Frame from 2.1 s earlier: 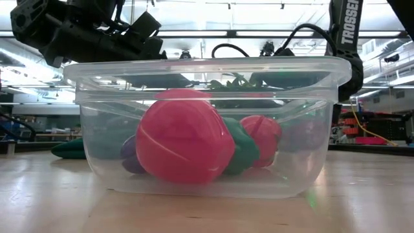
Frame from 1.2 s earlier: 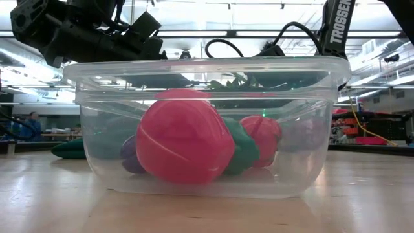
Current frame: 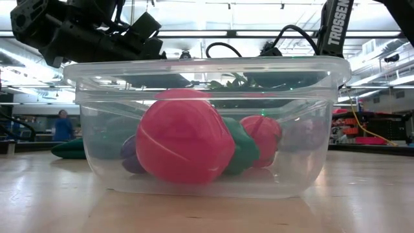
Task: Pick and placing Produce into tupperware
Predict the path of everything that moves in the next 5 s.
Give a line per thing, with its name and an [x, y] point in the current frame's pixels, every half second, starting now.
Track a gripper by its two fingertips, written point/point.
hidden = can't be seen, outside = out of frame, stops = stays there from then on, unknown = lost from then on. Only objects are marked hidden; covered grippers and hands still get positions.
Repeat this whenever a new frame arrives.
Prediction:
robot's left gripper: [189, 88]/[193, 87] [189, 88]/[193, 87] [188, 91]/[192, 90] [188, 91]/[192, 90] [187, 93]/[191, 92] stops
robot's right gripper: [222, 145]/[235, 145] [223, 147]/[231, 147] [226, 152]/[227, 152] [221, 155]/[228, 154] [219, 156]/[238, 153] [216, 152]/[236, 148] [220, 151]/[240, 147] [223, 151]/[239, 149] [225, 151]/[230, 150] [221, 137]/[223, 136] [219, 80]/[220, 81]

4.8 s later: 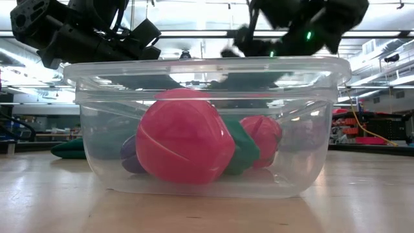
yellow toy lemon: hidden [234, 61] [246, 50] [270, 14] [268, 14] [234, 34] [218, 59] [223, 74] [230, 79] [249, 105] [274, 143]
robot's left gripper: [186, 96]/[190, 95] [192, 86]/[193, 84] [192, 52]/[187, 44] [162, 38]/[149, 23] [140, 28]/[124, 9] [146, 33]/[131, 15] [145, 35]/[131, 18] [144, 37]/[131, 20] stops
robot's right gripper: [219, 102]/[220, 102] [228, 69]/[229, 70] [238, 64]/[238, 64] [250, 18]/[250, 20] [249, 24]/[249, 26] [217, 50]/[216, 52] [206, 79]/[206, 79] [213, 88]/[213, 89] [225, 92]/[225, 92] [225, 92]/[223, 92] [227, 84]/[220, 85]

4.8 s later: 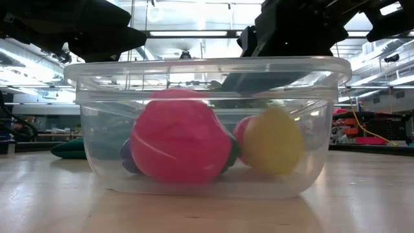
yellow toy lemon: [274, 141] [274, 145] [274, 149] stops
robot's left gripper: [144, 40]/[130, 23] [143, 41]/[129, 24] [143, 41]/[129, 25] [139, 39]/[128, 27] [142, 25]/[132, 15] [139, 25]/[131, 18] [146, 52]/[140, 47] [141, 59]/[137, 55] [139, 56]/[136, 53] stops
robot's right gripper: [227, 92]/[222, 92] [230, 50]/[224, 55] outside outside [316, 14]/[315, 14] [332, 40]/[332, 40] [341, 50]/[341, 50] [341, 51]/[341, 51] [334, 35]/[334, 35] [324, 36]/[324, 36] [310, 54]/[310, 54]

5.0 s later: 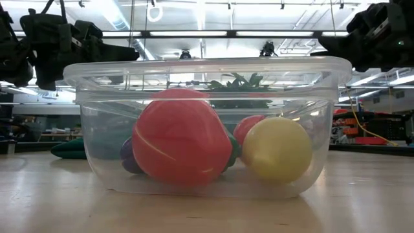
robot's left gripper: [139, 54]/[136, 51] [140, 56]/[137, 54] [132, 43]/[129, 40] [131, 48]/[129, 46] [127, 32]/[125, 30] [131, 23]/[129, 21] [112, 12]/[110, 9] [106, 24]/[104, 22] [101, 19]/[100, 19] [100, 29]/[99, 29] [99, 35]/[99, 35]
robot's right gripper: [310, 54]/[310, 54] [309, 58]/[309, 58] [319, 27]/[319, 27] [320, 43]/[320, 43] [320, 47]/[320, 47] [320, 48]/[320, 48] [320, 49]/[320, 49] [319, 49]/[319, 49] [319, 49]/[319, 49] [319, 53]/[319, 53] [318, 56]/[318, 56]

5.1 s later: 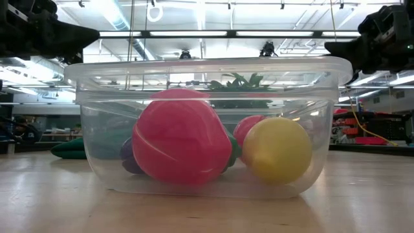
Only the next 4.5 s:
robot's left gripper: [100, 35]/[98, 34] [105, 45]/[104, 44] stops

